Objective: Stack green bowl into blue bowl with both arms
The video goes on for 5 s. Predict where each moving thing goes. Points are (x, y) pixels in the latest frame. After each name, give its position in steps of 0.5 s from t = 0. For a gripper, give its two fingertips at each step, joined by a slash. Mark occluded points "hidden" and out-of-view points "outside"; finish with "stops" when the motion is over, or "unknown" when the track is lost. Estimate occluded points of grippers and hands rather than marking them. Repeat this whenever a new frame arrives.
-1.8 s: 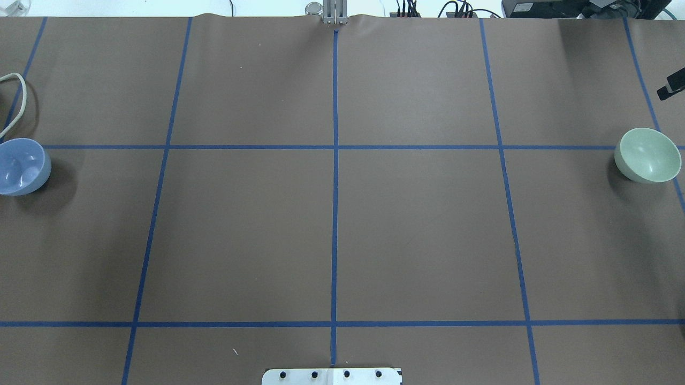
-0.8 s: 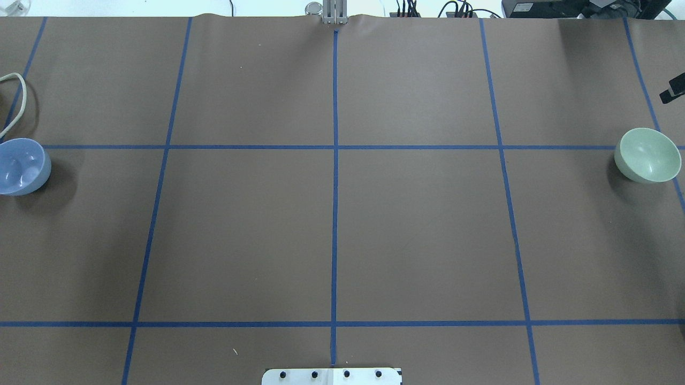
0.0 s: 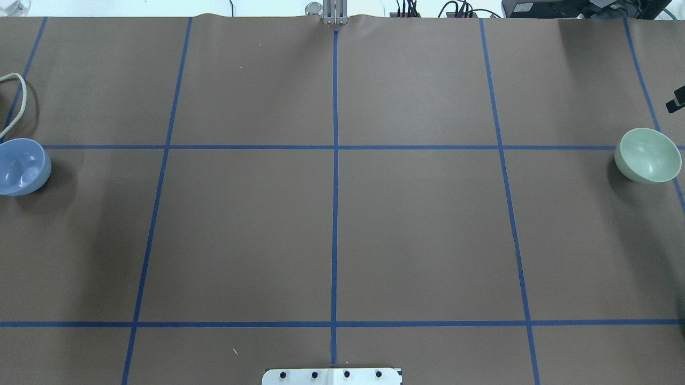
blue bowl: (20, 167) (20, 167) (20, 167) (20, 167) (20, 167) (20, 167) (26, 164) (35, 158) (70, 155) (141, 153) (211, 152)
robot's left gripper: outside outside outside outside outside outside/(0, 162) outside outside (30, 133)/(31, 134) (115, 134)/(117, 134) (186, 149)/(188, 149)
robot's right gripper: (662, 114)/outside (662, 113)/outside (661, 113)/outside (661, 112)/outside (660, 109)/outside (658, 106)/outside (658, 106)/outside (658, 106)/outside (663, 116)/outside (668, 133)/outside (672, 145)/outside

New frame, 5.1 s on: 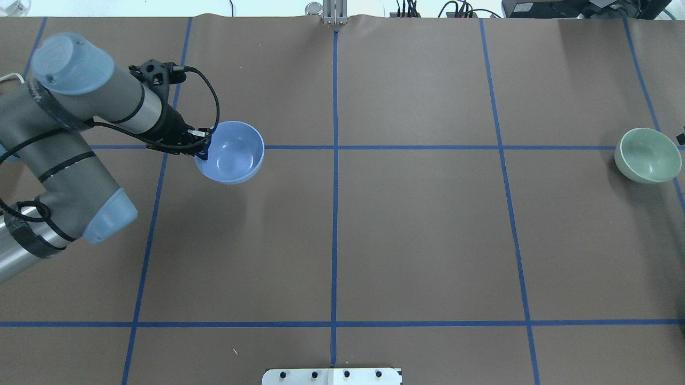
blue bowl: (230, 152) (283, 179) (308, 191) (316, 196) (327, 215) (331, 219) (334, 223) stops
green bowl: (648, 156) (648, 156) (648, 156) (648, 156) (648, 156) (645, 157) (643, 158) (637, 154) (628, 144) (601, 123) (565, 96)
robot's left gripper: (199, 154)/(201, 154) (249, 182)/(251, 181) (274, 195)/(276, 195) (288, 205)/(291, 205) (293, 218)/(295, 218) (297, 224)/(299, 224) (301, 227)/(303, 227) (302, 227)/(305, 227) (299, 227)/(310, 226) (274, 216)/(315, 214) (201, 176)/(242, 177)
robot's right gripper: (672, 146)/outside (669, 147)/outside (661, 156)/outside (657, 161)/outside (652, 163)/(682, 158) (650, 164)/(677, 159) (658, 162)/(662, 162) (653, 154)/(655, 154) (646, 147)/(648, 147) (625, 128)/(627, 128) (573, 105)/(575, 106)

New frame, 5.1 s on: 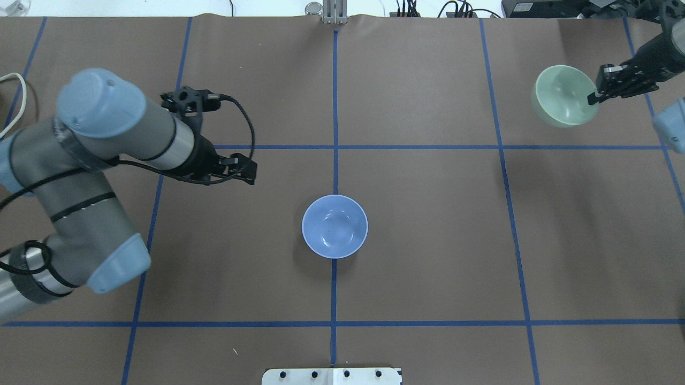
green bowl: (565, 96) (470, 110) (422, 135) (390, 172) (359, 202) (349, 218) (340, 228) (338, 228) (338, 227) stops
robot's left gripper: (173, 166)/(214, 169) (68, 134)/(107, 141) outside/(20, 122) outside outside outside outside stops
robot's right gripper: (553, 105)/(554, 106) (482, 123)/(484, 123) (444, 150)/(446, 150) (417, 184)/(419, 185) (391, 213)/(393, 213) (381, 228)/(383, 228) (370, 236)/(372, 236) (368, 235)/(370, 236) (368, 234)/(370, 235) (366, 233)/(368, 233) (363, 231)/(365, 231)

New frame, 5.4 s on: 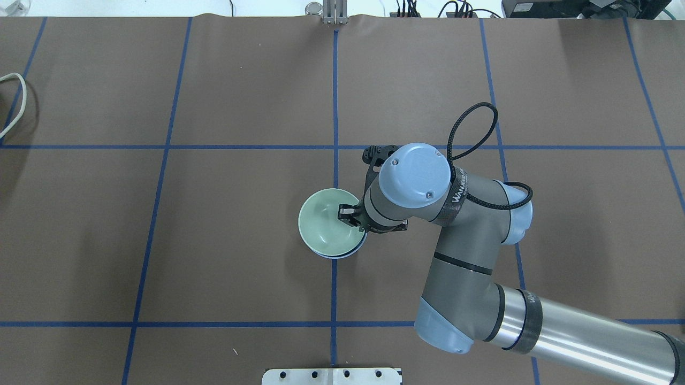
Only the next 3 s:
robot's right gripper: (360, 230)/(362, 230) (359, 225)/(364, 226) (348, 197)/(387, 204) (403, 128)/(445, 133) (504, 86)/(545, 86) (606, 84)/(648, 84) (650, 100)/outside

